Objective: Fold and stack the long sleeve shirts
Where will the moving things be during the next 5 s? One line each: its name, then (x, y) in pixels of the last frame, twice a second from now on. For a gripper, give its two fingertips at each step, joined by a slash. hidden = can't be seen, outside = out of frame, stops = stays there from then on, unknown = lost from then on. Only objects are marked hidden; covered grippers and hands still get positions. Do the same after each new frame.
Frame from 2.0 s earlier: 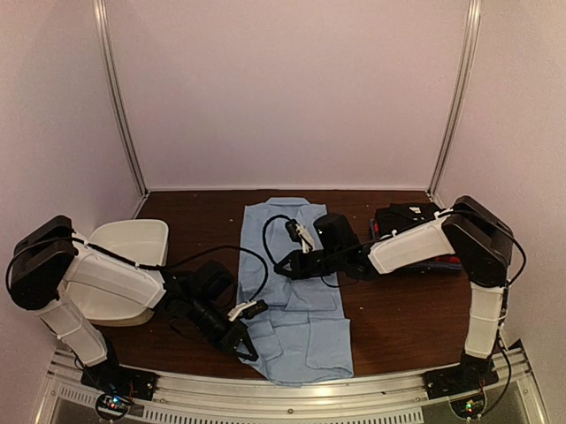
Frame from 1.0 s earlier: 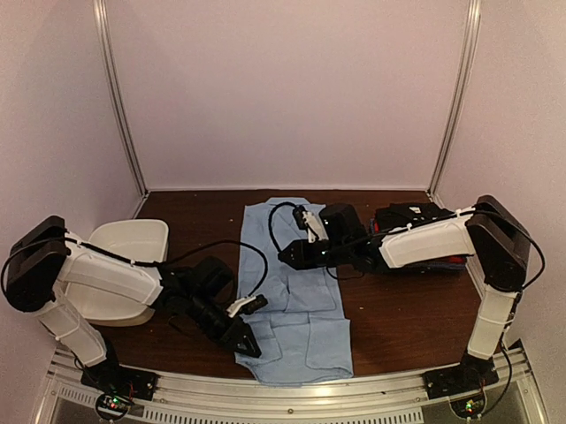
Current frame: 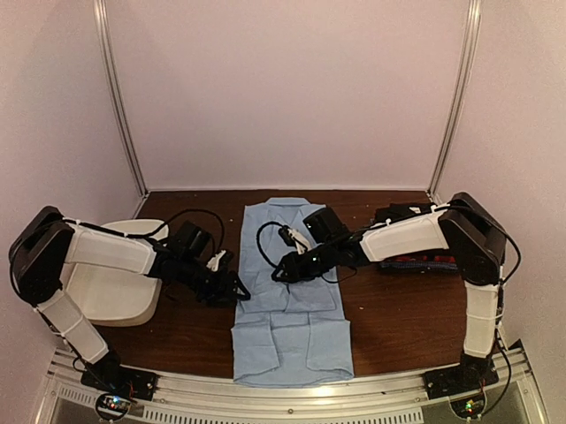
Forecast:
robot's left gripper: (237, 303)/(249, 297) (246, 297)/(250, 295) (252, 283)/(253, 282) (253, 278)/(253, 278) (250, 281)/(251, 281) (241, 286)/(249, 285) (240, 277)/(250, 276) (229, 292)/(239, 291) (222, 321)/(235, 322) (222, 353)/(234, 355) (228, 371)/(241, 373)
robot's right gripper: (273, 278)/(282, 277) (273, 279)/(279, 279) (277, 279)/(277, 279) (285, 271)/(285, 271) (285, 266)/(285, 266) (290, 268)/(299, 267) (270, 265)/(275, 263) (278, 293)/(283, 292) (292, 279)/(304, 276) (339, 323)/(350, 322) (347, 364)/(358, 362)

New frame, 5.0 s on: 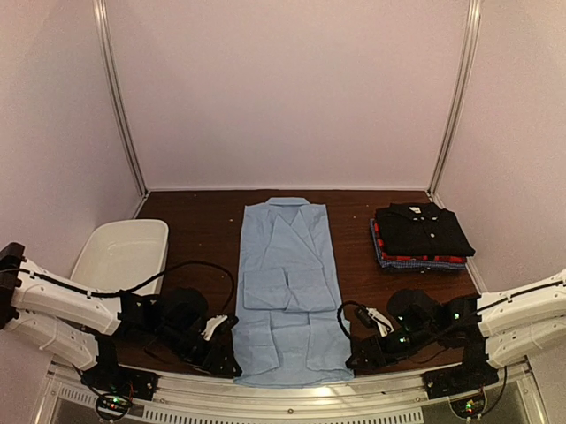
light blue long sleeve shirt: (291, 296) (290, 295) (289, 292) (287, 270) (287, 264) stops
robot's left gripper: (228, 372)/(241, 374) (234, 374)/(244, 375) (247, 357)/(247, 357) (245, 297)/(245, 297) (243, 275)/(245, 275) (237, 263)/(248, 257) (232, 258)/(244, 253) (240, 262)/(251, 258) (248, 260)/(248, 259) stops
robot's right gripper: (347, 367)/(358, 365) (342, 373)/(352, 371) (337, 354)/(337, 354) (330, 282)/(330, 282) (326, 254)/(333, 256) (324, 250)/(333, 251) (323, 261)/(335, 262) (321, 258)/(328, 258) (326, 257)/(326, 257) (330, 245)/(330, 245) (334, 252)/(334, 252)

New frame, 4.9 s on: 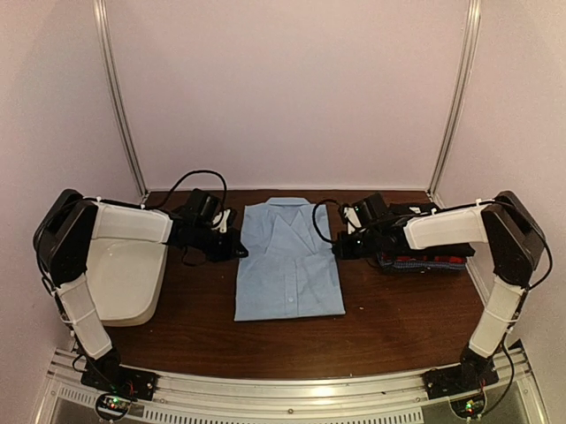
robot's left gripper: (246, 255)/(247, 255) (239, 255)/(250, 252) (243, 245)/(253, 243) (256, 267)/(263, 266) (256, 265)/(263, 264) (249, 258)/(256, 257) (245, 261)/(252, 260) (246, 250)/(254, 249) (234, 259)/(243, 258) (231, 313)/(239, 312) (227, 322)/(235, 321)
robot's right gripper: (334, 250)/(334, 250) (330, 252)/(340, 252) (311, 260)/(321, 258) (308, 272)/(318, 270) (308, 265)/(321, 262) (314, 256)/(325, 254) (319, 261)/(328, 260) (320, 248)/(331, 246) (332, 276)/(343, 275) (336, 310)/(344, 309) (340, 317)/(348, 316)

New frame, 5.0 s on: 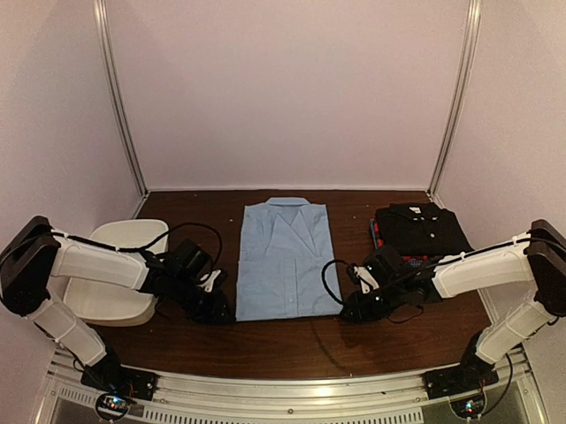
light blue long sleeve shirt: (287, 262) (287, 262) (287, 262) (288, 263) (289, 264) (289, 263) (288, 248) (288, 234) (290, 257) (287, 288) (287, 287)
robot's left gripper: (227, 322)/(235, 321) (228, 320)/(237, 318) (230, 320)/(239, 318) (235, 321)/(243, 320) (239, 321)/(240, 321) (237, 323)/(238, 323) (244, 254)/(244, 253) (256, 220)/(256, 220) (248, 264)/(249, 264) (247, 273)/(247, 273) (251, 256)/(251, 255)
robot's right gripper: (340, 317)/(348, 316) (337, 309)/(347, 309) (338, 314)/(348, 315) (337, 313)/(345, 314) (340, 313)/(340, 313) (343, 315)/(343, 315) (336, 243)/(336, 243) (324, 217)/(324, 217) (320, 253)/(320, 253) (330, 265)/(330, 265) (336, 258)/(336, 258)

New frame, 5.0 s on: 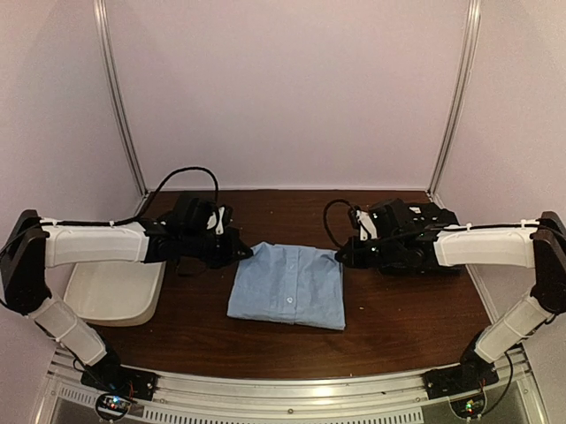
light blue long sleeve shirt: (287, 286) (292, 276) (291, 269) (287, 264) (281, 261) stops
robot's left gripper: (251, 254)/(252, 254) (251, 247)/(251, 246) (248, 242)/(248, 242) (245, 239)/(245, 239) (231, 232)/(243, 226) (239, 229)/(248, 226) (254, 254)/(260, 252) (252, 261)/(258, 260) (247, 258)/(254, 256) (259, 252)/(266, 251) (246, 276)/(252, 275)
robot's right gripper: (336, 257)/(336, 257) (335, 242)/(335, 242) (331, 237)/(331, 237) (330, 234)/(331, 234) (327, 228)/(335, 229) (297, 232)/(304, 232) (290, 235)/(296, 236) (286, 232)/(297, 233) (290, 215)/(303, 215) (290, 264)/(298, 263) (296, 275)/(304, 273)

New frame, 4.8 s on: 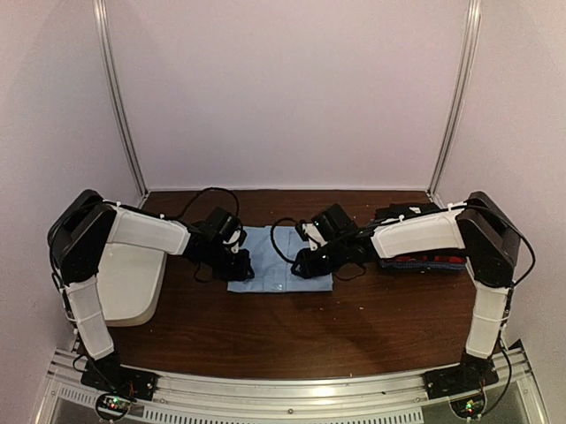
light blue long sleeve shirt: (281, 260) (281, 260) (281, 260) (281, 260) (281, 260) (281, 260) (283, 260) (280, 258) (268, 258) (239, 243) (222, 231)
robot's left gripper: (247, 276)/(253, 275) (245, 276)/(251, 275) (236, 272)/(242, 271) (224, 271)/(231, 269) (227, 257)/(240, 254) (229, 261)/(242, 258) (239, 259)/(245, 258) (239, 253)/(240, 253) (226, 242)/(227, 242) (226, 215)/(227, 214) (240, 198)/(241, 198)
robot's right gripper: (293, 270)/(301, 269) (298, 272)/(307, 271) (297, 255)/(305, 254) (305, 257)/(314, 257) (312, 266)/(321, 265) (315, 270)/(324, 270) (315, 270)/(324, 269) (312, 262)/(321, 261) (292, 250)/(300, 250) (242, 258)/(248, 260) (216, 248)/(221, 251)

